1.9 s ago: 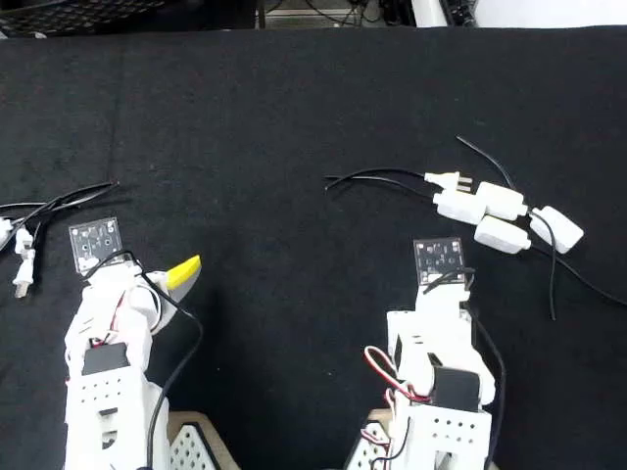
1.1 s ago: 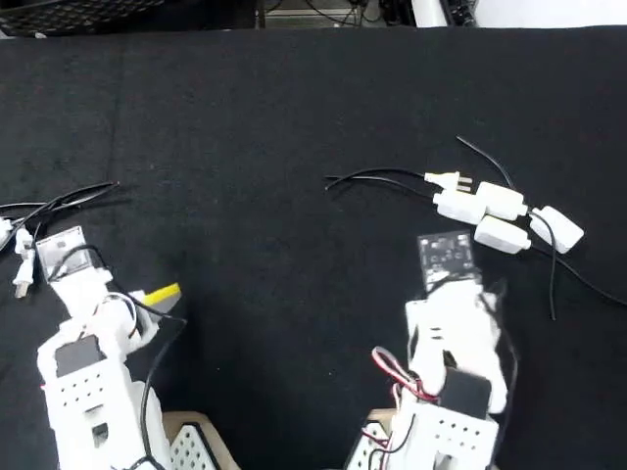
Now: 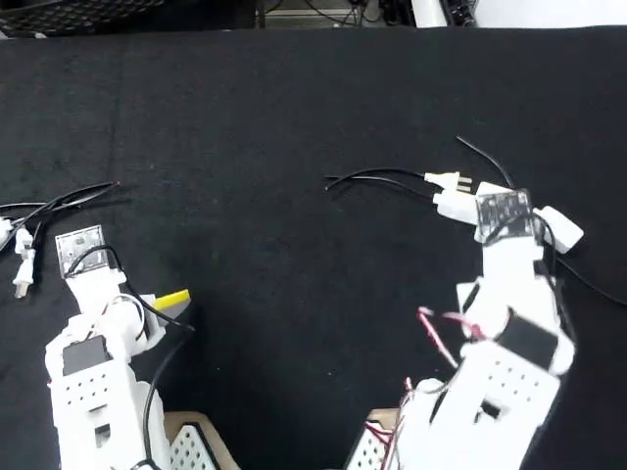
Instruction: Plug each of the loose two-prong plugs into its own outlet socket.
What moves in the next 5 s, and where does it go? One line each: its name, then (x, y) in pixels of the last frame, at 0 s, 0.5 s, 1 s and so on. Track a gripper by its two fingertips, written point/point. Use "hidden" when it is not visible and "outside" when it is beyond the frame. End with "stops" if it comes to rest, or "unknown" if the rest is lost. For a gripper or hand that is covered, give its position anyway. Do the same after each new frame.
white outlet socket with black cord: (503, 235) hidden hidden hidden hidden hidden hidden hidden hidden hidden (269, 252)
left gripper: (188, 292)/(103, 288) (188, 291)/(103, 288) (191, 291)/(106, 287) (200, 295)/(116, 288) (205, 298)/(121, 289) (206, 298)/(122, 289) (205, 298)/(121, 289) (199, 296)/(114, 289) (195, 294)/(109, 288) stops
right gripper: (551, 246)/(489, 251) (535, 222)/(489, 245) (524, 218)/(492, 247) (518, 219)/(495, 246) (510, 220)/(496, 246) (504, 223)/(490, 247) (449, 247)/(437, 270) (341, 245)/(332, 270) (275, 239)/(268, 266) (273, 236)/(266, 266) (306, 208)/(292, 231)

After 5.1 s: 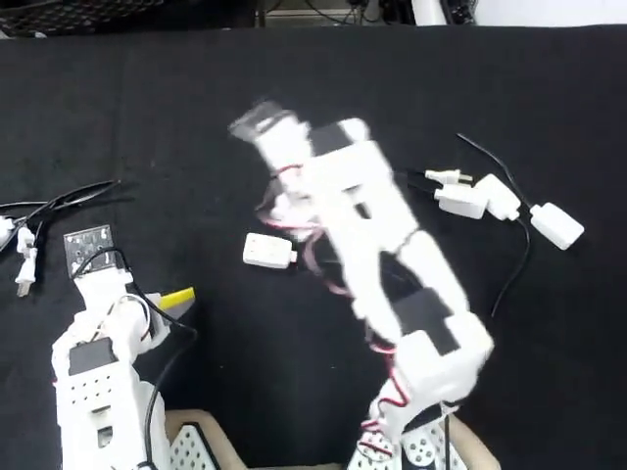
white two-prong plug with black cord: (26, 269) (26, 269) (26, 269) (26, 269) (26, 269) (26, 269) (22, 255) (20, 245) (56, 215) (108, 220) (141, 224)
left gripper: (193, 290)/(108, 286) (135, 279)/(56, 292) (94, 284)/(21, 299) (61, 271)/(3, 289) (88, 256)/(17, 266) (72, 242)/(16, 257) (35, 245)/(16, 254) (32, 238)/(15, 244) (69, 206)/(52, 209) (112, 201)/(98, 205) (128, 198)/(119, 205)
right gripper: (312, 204)/(296, 225) (386, 209)/(372, 215) (386, 209)/(374, 214) (386, 209)/(374, 214) (386, 209)/(374, 214) (386, 209)/(374, 214) (386, 209)/(374, 214) (385, 209)/(373, 214) (385, 209)/(373, 215) (356, 222)/(345, 228) (329, 230)/(319, 236)

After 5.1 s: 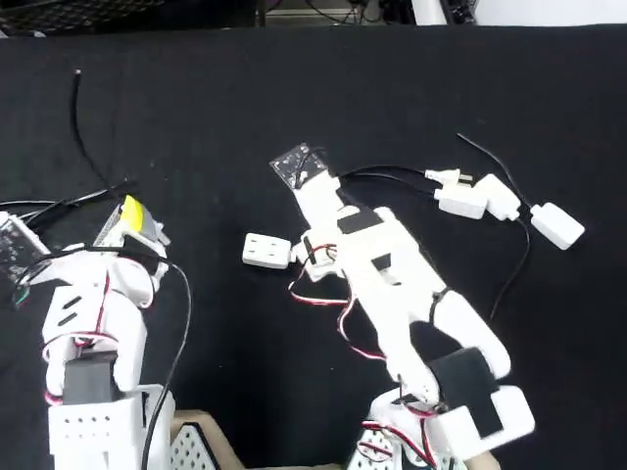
white two-prong plug with black cord: (145, 223) (189, 215) (224, 212) (224, 217) (226, 220) (225, 219) (226, 219) (228, 221) (227, 221) (226, 221) (233, 225)
left gripper: (128, 196)/(120, 205) (176, 185)/(166, 193) (207, 181)/(195, 192) (206, 187)/(196, 198) (209, 190)/(199, 200) (207, 189)/(198, 199) (209, 188)/(199, 198) (212, 189)/(202, 199) (211, 191)/(201, 200) (208, 191)/(199, 201) (218, 194)/(209, 203)
right gripper: (324, 230)/(315, 237) (292, 247)/(283, 253) (281, 270)/(274, 275) (280, 257)/(273, 262) (270, 242)/(264, 247) (255, 244)/(248, 250) (249, 250)/(242, 257) (252, 245)/(245, 252) (258, 233)/(251, 240) stops

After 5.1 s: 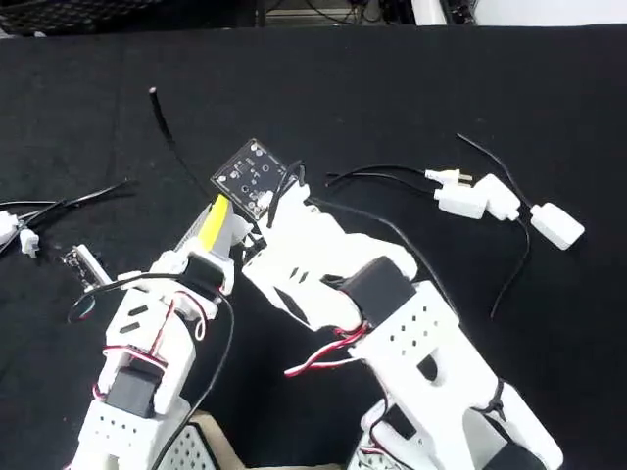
white two-prong plug with black cord: (234, 225) (233, 225) (233, 224) (232, 223) (231, 236) (207, 294) (235, 328) (241, 333) (241, 333) (222, 327) (220, 327)
left gripper: (220, 195)/(211, 204) (220, 194)/(210, 202) (219, 193)/(209, 201) (218, 192)/(208, 200) (220, 202)/(209, 209) (210, 268)/(197, 270) (255, 318)/(226, 314) (305, 348)/(219, 317) (300, 343)/(217, 316) (229, 316)/(214, 314) (232, 314)/(218, 315)
right gripper: (257, 237)/(250, 244) (280, 225)/(272, 231) (302, 213)/(294, 219) (325, 201)/(315, 207) (320, 218)/(310, 224) (341, 210)/(330, 216) (336, 215)/(326, 221) (333, 214)/(322, 220) (340, 208)/(329, 213) stops

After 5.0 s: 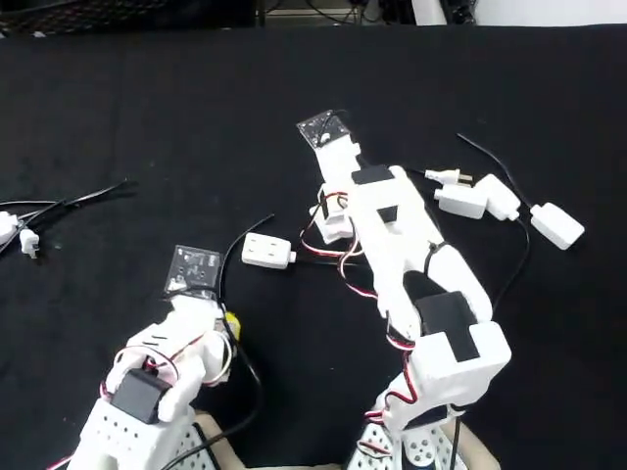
white two-prong plug with black cord: (220, 327) (220, 327) (220, 327) (217, 327) (216, 327) (213, 326) (210, 325) (207, 324) (205, 324) (200, 322) (196, 274)
left gripper: (232, 314)/(218, 315) (256, 329)/(208, 314) (232, 328)/(205, 319) (231, 326)/(207, 323) (237, 310)/(207, 314) (230, 312)/(204, 314) (219, 316)/(201, 314) (243, 320)/(191, 318) (217, 320)/(192, 318) (208, 319)/(192, 318) (204, 270)/(188, 271)

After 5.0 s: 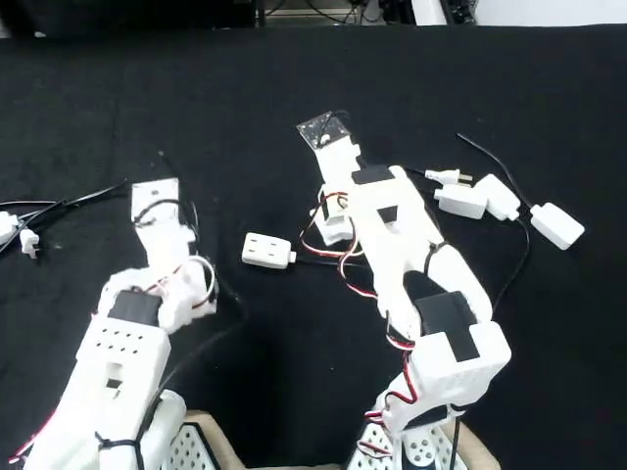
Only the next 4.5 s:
white two-prong plug with black cord: (196, 274) (194, 229) (194, 230) (201, 241) (214, 248) (221, 254) (225, 260) (223, 262) (232, 264) (232, 264)
left gripper: (204, 270)/(188, 271) (199, 209)/(187, 215) (179, 198)/(169, 206) (185, 209)/(175, 216) (200, 214)/(190, 221) (210, 221)/(200, 228) (215, 227)/(205, 234) (212, 228)/(202, 234) (225, 234)/(214, 241) (222, 238)/(211, 244)
right gripper: (340, 209)/(329, 214) (338, 208)/(327, 214) (319, 208)/(308, 214) (258, 246)/(251, 253) (248, 260)/(242, 266) (243, 272)/(238, 280) (239, 282)/(234, 292) (244, 279)/(238, 288) stops

